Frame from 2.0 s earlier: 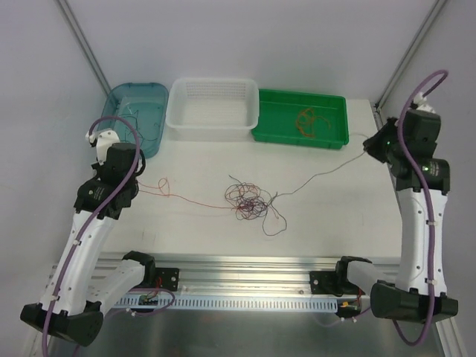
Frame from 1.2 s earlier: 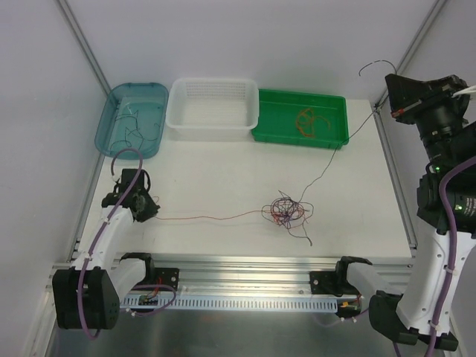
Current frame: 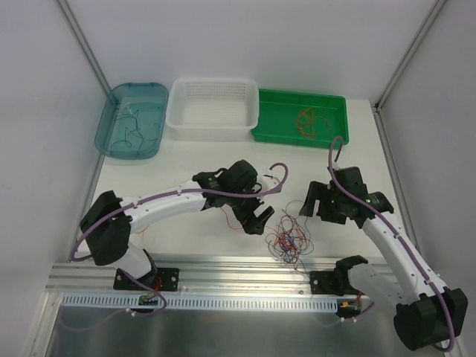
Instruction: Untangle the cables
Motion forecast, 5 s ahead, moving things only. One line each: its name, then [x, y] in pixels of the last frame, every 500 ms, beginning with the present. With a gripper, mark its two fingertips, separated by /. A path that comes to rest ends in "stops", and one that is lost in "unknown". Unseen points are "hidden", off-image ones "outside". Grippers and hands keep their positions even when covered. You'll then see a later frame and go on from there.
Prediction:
tangled cable bundle: [290, 240] [290, 240] [283, 239] [270, 232] [257, 229] [273, 195] [296, 187] [334, 172] [291, 210] [286, 214] [286, 214]
red-orange cable: [238, 226] [238, 226] [234, 225] [228, 222] [222, 221] [210, 198] [200, 195] [178, 211] stops
dark purple cable: [290, 242] [290, 242] [283, 240] [270, 234] [257, 231] [273, 196] [296, 187] [333, 172] [289, 210] [285, 215] [285, 215]
red-orange cable: [290, 239] [290, 239] [282, 236] [269, 228] [256, 223] [278, 189] [300, 186] [341, 177] [296, 213] [287, 214] [287, 214]
robot's left gripper: [252, 212]/[263, 232] [266, 230]/[268, 236] [267, 229]/[267, 229] [261, 224]/[261, 225] [258, 217]/[258, 218] [203, 179]/[203, 179] [172, 177]/[173, 177] [159, 204]/[160, 204] [165, 200]/[166, 200] [160, 221]/[170, 213] [162, 208]/[181, 204]
robot's right gripper: [301, 213]/[322, 218] [297, 219]/[319, 224] [281, 231]/[300, 233] [268, 227]/[281, 228] [261, 226]/[261, 226] [292, 192]/[292, 192] [321, 182]/[321, 182] [339, 146]/[339, 146] [296, 215]/[301, 216] [282, 212]/[299, 212] [277, 212]/[295, 210]

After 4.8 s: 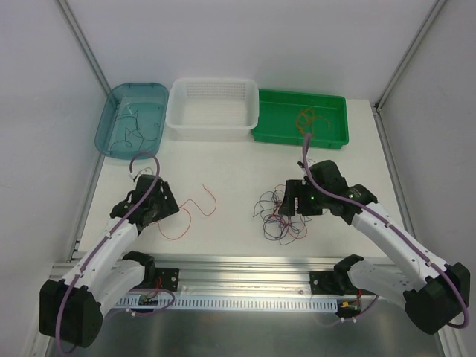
red-orange cable: [178, 215] [176, 213] [182, 211] [188, 210] [209, 206] [229, 205] [237, 207] [242, 194] [276, 130] [290, 104] [293, 101]
robot's left gripper: [158, 214]/[175, 207] [163, 212]/[182, 208] [159, 217]/[176, 213] [176, 217]/[176, 217] [208, 194]/[208, 194] [231, 201]/[231, 202] [230, 200]/[230, 200] [220, 189]/[223, 192] [187, 168]/[212, 181] [190, 189]/[213, 198] [192, 190]/[214, 200]
robot's right gripper: [280, 211]/[297, 210] [276, 213]/[296, 211] [276, 216]/[295, 212] [274, 217]/[293, 213] [251, 216]/[268, 205] [239, 205]/[251, 185] [231, 203]/[236, 191] [238, 186]/[238, 186] [280, 110]/[280, 110] [310, 48]/[310, 48] [299, 83]/[299, 83]

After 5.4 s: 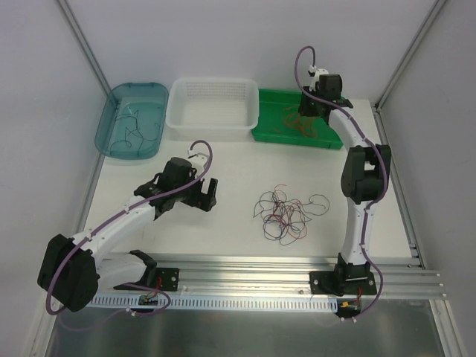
tangled cable bundle: [286, 214] [286, 214] [285, 214] [285, 214] [282, 213] [246, 204] [216, 200] [235, 210] [244, 215] [277, 205] [287, 205]
dark purple cable: [285, 215] [285, 215] [285, 215] [284, 215] [281, 213] [243, 202] [213, 194] [232, 198] [232, 192] [232, 180] [244, 195]
red-orange cable: [287, 214] [287, 214] [287, 214] [287, 214] [284, 214] [245, 205] [214, 202] [236, 215] [241, 221] [264, 213] [276, 212]
robot's left gripper: [193, 192]/[215, 202] [196, 192]/[217, 202] [215, 204]/[235, 213] [249, 208]/[273, 209] [263, 208]/[273, 208] [232, 199]/[233, 199] [208, 195]/[208, 194] [229, 192]/[229, 192] [227, 189]/[227, 189] [202, 178]/[203, 178] [188, 198]/[189, 197]
robot's right gripper: [301, 110]/[306, 110] [321, 112]/[339, 117] [291, 204]/[309, 206] [288, 214]/[303, 217] [287, 213]/[294, 214] [303, 214]/[303, 214] [282, 202]/[292, 202] [243, 198]/[258, 196] [244, 201]/[247, 201] [295, 183]/[295, 183] [314, 189]/[314, 189]

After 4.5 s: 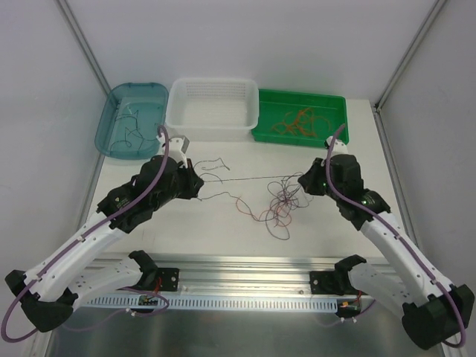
tangled cable bundle: [283, 203] [288, 206] [293, 208] [289, 211] [289, 212] [300, 210] [310, 207] [312, 206] [311, 199] [306, 198] [302, 202]
dark purple cable: [234, 181] [245, 196] [256, 212] [256, 212] [250, 210] [216, 190] [183, 169] [156, 148] [119, 150] [139, 144] [165, 120]
red-orange cable: [269, 212] [277, 212] [285, 212] [281, 213] [281, 213] [284, 209] [288, 205] [287, 205] [290, 203] [289, 207] [287, 211]
robot's left gripper: [200, 180]/[202, 180] [186, 199]/[187, 199] [193, 206]/[211, 209] [237, 200]/[249, 211] [239, 200]/[239, 200] [149, 151]/[150, 151] [106, 130]/[106, 130] [76, 104]/[77, 103] [54, 114]/[55, 114] [116, 112]/[117, 112] [138, 69]/[139, 68]
robot's right gripper: [301, 179]/[301, 179] [315, 191]/[315, 191] [310, 196]/[311, 196] [303, 199]/[303, 199] [305, 201]/[305, 201] [336, 201]/[336, 201] [339, 199]/[339, 199] [339, 196]/[339, 196] [348, 191]/[348, 191] [302, 189]/[306, 191] [268, 202]/[288, 202]

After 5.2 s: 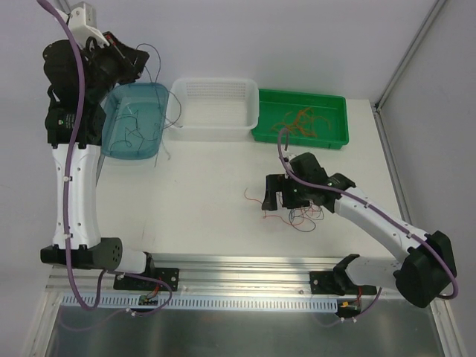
tangled cable bundle: [302, 202] [302, 202] [302, 202] [302, 202] [302, 202] [302, 202] [302, 202] [301, 200] [290, 206] [288, 204] [307, 197]
dark purple cable: [160, 105] [193, 73] [195, 97] [209, 112] stops
red-orange cable: [287, 211] [287, 211] [287, 211] [287, 211] [287, 211] [287, 211] [287, 211] [287, 211] [274, 213] [255, 203] [212, 180]
robot's left gripper: [147, 52]/[148, 52] [159, 14]/[160, 14] [190, 57]/[190, 57] [193, 97]/[208, 94] [222, 125]/[245, 133] [265, 197]/[276, 222] [279, 207]/[282, 229] [270, 221]/[270, 222] [263, 214]/[263, 215] [248, 205]/[248, 206] [163, 170]/[163, 170]
robot's right gripper: [263, 207]/[285, 205] [262, 211]/[284, 206] [261, 214]/[284, 209] [264, 213]/[286, 208] [286, 202]/[312, 202] [310, 206]/[335, 214] [316, 208]/[340, 217] [307, 211]/[330, 220] [286, 205]/[308, 210] [285, 206]/[292, 207] [331, 189]/[331, 189]

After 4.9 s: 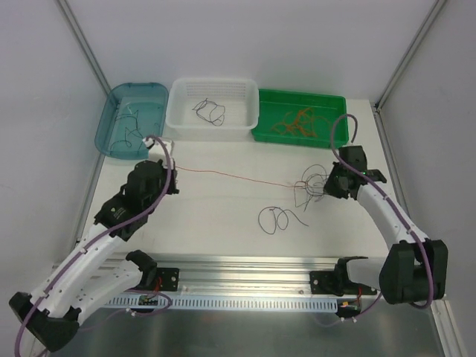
tangled cable bundle: [306, 196] [311, 201] [291, 207] [283, 209] stops
red-orange cable: [224, 178] [133, 195] [188, 191] [216, 191] [228, 200] [235, 203] [251, 177] [294, 136] [301, 118] [296, 124] [296, 126]
robot's left gripper: [175, 171]/[176, 171] [135, 163]/[136, 163] [180, 165]/[181, 165] [218, 175]/[218, 175] [231, 185]/[231, 186] [230, 181]/[230, 182] [211, 171]/[227, 187] [195, 179]/[218, 194] [184, 187]/[208, 201] [185, 187]/[208, 200] [189, 189]/[211, 203]
robot's right gripper: [325, 191]/[326, 191] [329, 187]/[330, 187] [271, 205]/[284, 204] [249, 203]/[262, 187] [239, 200]/[250, 182] [241, 197]/[241, 197] [256, 178]/[256, 178] [297, 112]/[297, 112] [311, 85]/[311, 85] [294, 101]/[294, 101] [296, 111]/[314, 116]

